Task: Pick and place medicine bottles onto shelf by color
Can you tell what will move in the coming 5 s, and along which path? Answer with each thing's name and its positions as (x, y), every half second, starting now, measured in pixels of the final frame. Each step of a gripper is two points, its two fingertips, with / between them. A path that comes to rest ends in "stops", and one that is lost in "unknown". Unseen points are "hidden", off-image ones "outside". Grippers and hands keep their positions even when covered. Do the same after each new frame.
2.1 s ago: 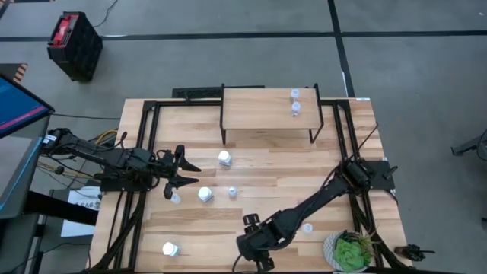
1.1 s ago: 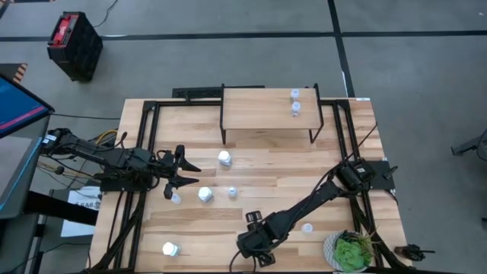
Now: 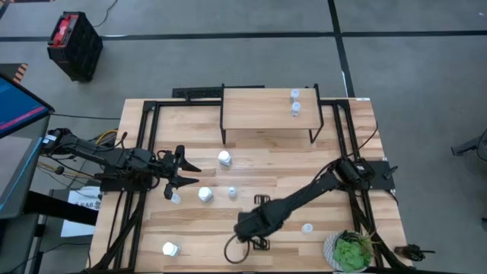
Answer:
robot's right gripper: (259, 229)/(259, 221) (266, 164)/(269, 156) (283, 114)/(290, 109) (298, 126)/(304, 122) (297, 125)/(303, 122) (291, 120)/(298, 118) (291, 119)/(300, 116) (291, 118)/(301, 114) (290, 111)/(300, 108) (298, 112)/(309, 108) (296, 162)/(302, 152)

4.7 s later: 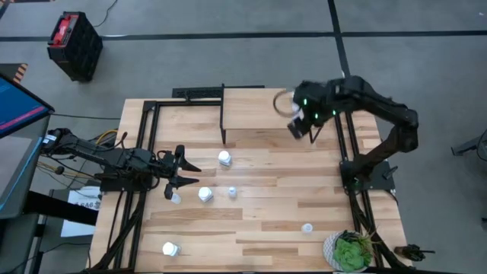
robot's right gripper: (295, 130)/(304, 124) (299, 177)/(303, 165) (297, 204)/(303, 192) (301, 226)/(306, 214) (302, 229)/(311, 220) (312, 232)/(321, 222) (308, 220)/(316, 209) (320, 213)/(329, 204) (308, 226)/(316, 218) (305, 228)/(313, 220) (303, 230)/(311, 222)

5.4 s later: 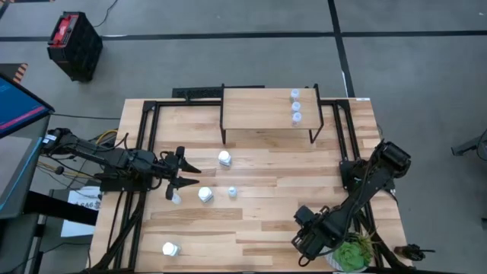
robot's right gripper: (303, 233)/(311, 225) (303, 233)/(311, 225) (303, 232)/(310, 225) (295, 227)/(299, 220) (265, 180)/(267, 171) (262, 116)/(264, 108) (266, 98)/(271, 93) (268, 105)/(271, 99) (271, 112)/(274, 106) stops

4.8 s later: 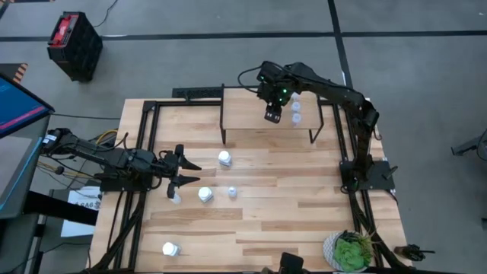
robot's left gripper: (202, 170)/(201, 178) (202, 170)/(201, 178) (202, 170)/(201, 178) (202, 168)/(201, 176) (202, 161)/(202, 170) (205, 159)/(204, 168) (215, 163)/(215, 171) (230, 172)/(229, 181) (234, 179)/(233, 188) (234, 184)/(233, 192) (233, 183)/(232, 195)
robot's right gripper: (269, 114)/(273, 105) (266, 105)/(268, 95) (270, 115)/(273, 105) (291, 155)/(291, 144) (305, 184)/(306, 174) (295, 187)/(296, 177) (271, 204)/(269, 194) (265, 198)/(264, 189) stops

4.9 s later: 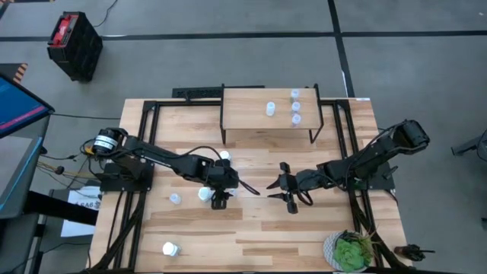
small white bottle with blue label: (232, 193) (232, 193) (232, 192) (235, 188) (254, 159) (261, 138) (268, 118) (265, 115) (261, 113) stops
robot's left gripper: (233, 185)/(232, 195) (234, 185)/(233, 198) (235, 186)/(235, 198) (235, 187)/(235, 192) (257, 149)/(258, 155) (269, 114)/(271, 119) (270, 117)/(273, 122) (267, 118)/(269, 123) (259, 114)/(262, 118) (258, 113)/(261, 120) (256, 110)/(261, 118)

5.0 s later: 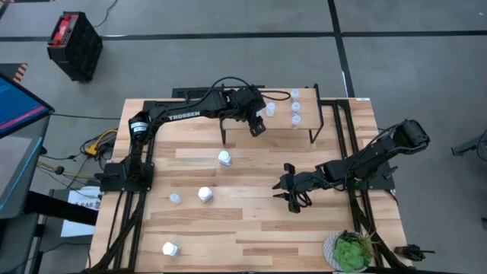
robot's left gripper: (256, 109)/(261, 118) (263, 101)/(267, 111) (251, 121)/(252, 132) (223, 141)/(223, 152) (179, 166)/(182, 176) (172, 189)/(174, 199) (174, 192)/(174, 202) (176, 194)/(176, 204) (175, 195)/(175, 206) (177, 196)/(177, 202) (186, 197)/(185, 203)

